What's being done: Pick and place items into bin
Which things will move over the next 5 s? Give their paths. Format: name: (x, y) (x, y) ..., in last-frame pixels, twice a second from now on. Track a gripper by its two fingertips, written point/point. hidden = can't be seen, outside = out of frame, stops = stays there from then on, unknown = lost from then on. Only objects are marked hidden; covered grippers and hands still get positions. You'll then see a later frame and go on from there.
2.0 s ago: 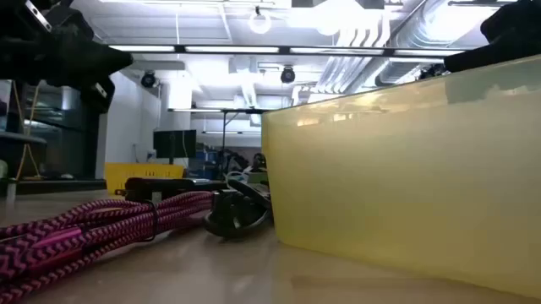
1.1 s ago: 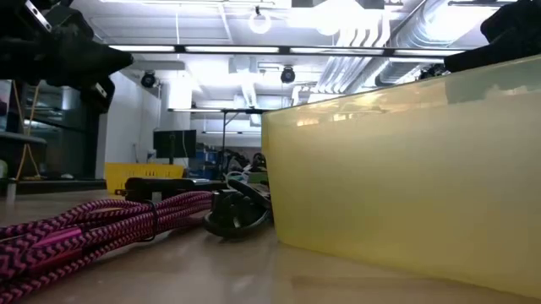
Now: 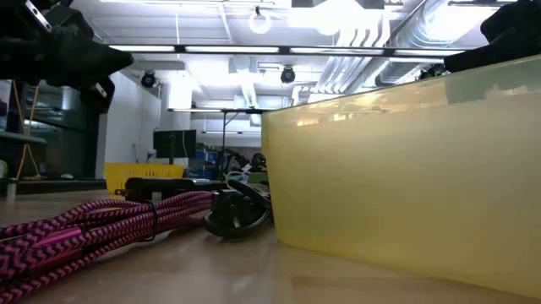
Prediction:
robot's left gripper: (131, 59)/(130, 59) (131, 59)/(131, 59) (131, 59)/(131, 59) (131, 59)/(131, 59) (138, 37)/(138, 37) (142, 48)/(142, 48) (146, 59)/(146, 59) (155, 63)/(155, 63) (168, 72)/(168, 72) stops
robot's right gripper: (444, 65)/(443, 65) (444, 64)/(443, 65) (444, 64)/(443, 65) (443, 65)/(443, 65) (430, 58)/(429, 58) (425, 38)/(425, 38) (424, 63)/(424, 64) (405, 46)/(408, 54) (400, 110)/(414, 117) (394, 147)/(412, 147) (413, 180)/(427, 176)

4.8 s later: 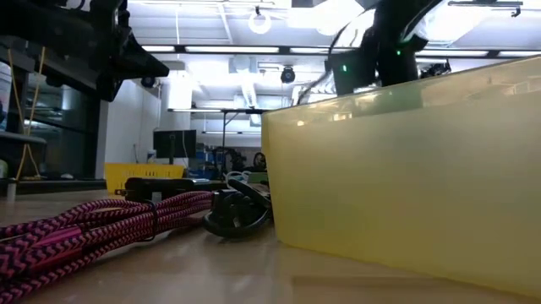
robot's right gripper: (410, 172)/(425, 168) (407, 182)/(420, 178) (426, 198)/(439, 195) (422, 199)/(426, 198) (414, 197)/(414, 197) (423, 148)/(423, 148) (385, 121)/(385, 121) (388, 126)/(388, 126) (396, 148)/(396, 148) (398, 148)/(394, 146) (352, 96)/(352, 100)

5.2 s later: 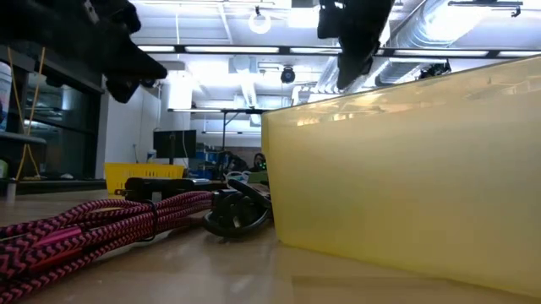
flat black device: (196, 187) (196, 187) (196, 187) (196, 187) (196, 187) (196, 187) (198, 186) (202, 186) (206, 186) (209, 186) (215, 186)
robot's left gripper: (168, 74)/(168, 74) (234, 103)/(234, 103) (267, 121)/(262, 121) (275, 130)/(265, 137) (278, 149)/(269, 161) (277, 155)/(264, 170) (278, 175)/(266, 193) (286, 177)/(279, 190) (274, 188)/(270, 195) (277, 183)/(270, 196) (277, 196)/(274, 202)
robot's right gripper: (342, 82)/(341, 87) (364, 81)/(365, 87) (399, 54)/(400, 60) (428, 55)/(430, 65) (435, 41)/(435, 53) (432, 44)/(431, 55) (429, 44)/(429, 55) (427, 44)/(427, 55) (423, 42)/(424, 53) stops

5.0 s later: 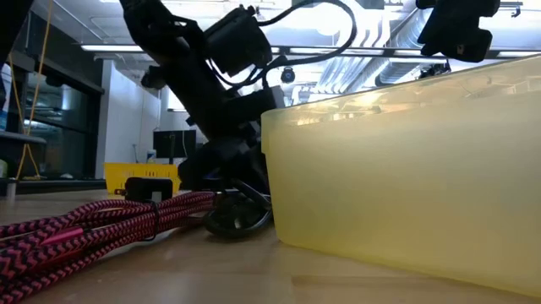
robot's left gripper: (277, 196)/(274, 202) (276, 214)/(275, 215) (301, 168)/(301, 168) (280, 151)/(280, 151) (278, 93)/(278, 93) (267, 39)/(267, 39) (253, 42)/(253, 42) (246, 21)/(246, 21) stops
robot's right gripper: (421, 44)/(422, 55) (418, 43)/(420, 54) (415, 44)/(416, 55) (421, 59)/(423, 68) (392, 104)/(396, 110) (370, 143)/(375, 148) (360, 158)/(370, 167) (360, 167)/(371, 175) (360, 201)/(368, 205) (356, 208)/(356, 208) (349, 151)/(349, 151)

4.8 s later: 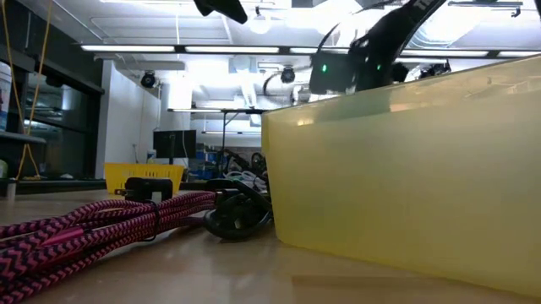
black plug adapter: (147, 189) (147, 189) (147, 189) (147, 189) (147, 189) (147, 189) (147, 189) (147, 189) (147, 189) (180, 161) (212, 132)
robot's left gripper: (245, 22)/(245, 22) (244, 24)/(244, 24) (251, 32)/(250, 32) (271, 97)/(268, 95) (213, 111)/(213, 110) (171, 135)/(172, 135) (152, 152)/(172, 148) (147, 166)/(173, 162) (147, 178)/(175, 175) (146, 196)/(173, 197) (153, 196)/(163, 196)
robot's right gripper: (350, 179)/(350, 179) (364, 113)/(364, 113) (369, 104)/(369, 104) (392, 88)/(392, 88) (398, 80)/(398, 80) (397, 81)/(397, 81) (397, 81)/(397, 81) (397, 81)/(397, 81) (397, 81)/(397, 81) (397, 81)/(397, 81) (396, 76)/(396, 76)

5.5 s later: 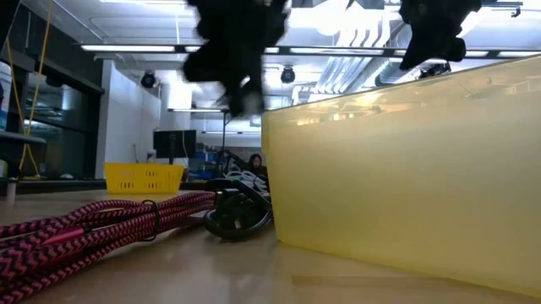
flat black device: (225, 186) (225, 186) (225, 186) (225, 186) (225, 186) (225, 186) (225, 186) (224, 186) (224, 186) (243, 157) (269, 119)
robot's left gripper: (253, 103)/(263, 93) outside (411, 8)/outside (435, 66)/(440, 47) (442, 103)/(450, 89) (379, 117)/(393, 84) (223, 126)/(251, 125) (210, 163)/(242, 166) (210, 190)/(244, 193) (218, 204)/(235, 206) (362, 29)/(374, 12)
robot's right gripper: (402, 69)/(402, 69) (395, 70)/(395, 70) (398, 42)/(398, 42) (439, 41)/(439, 41) (446, 49)/(446, 49) (435, 49)/(435, 49) (422, 47)/(422, 47) (422, 47)/(421, 47) (422, 47)/(421, 47) (421, 47)/(421, 47) (418, 54)/(418, 54)

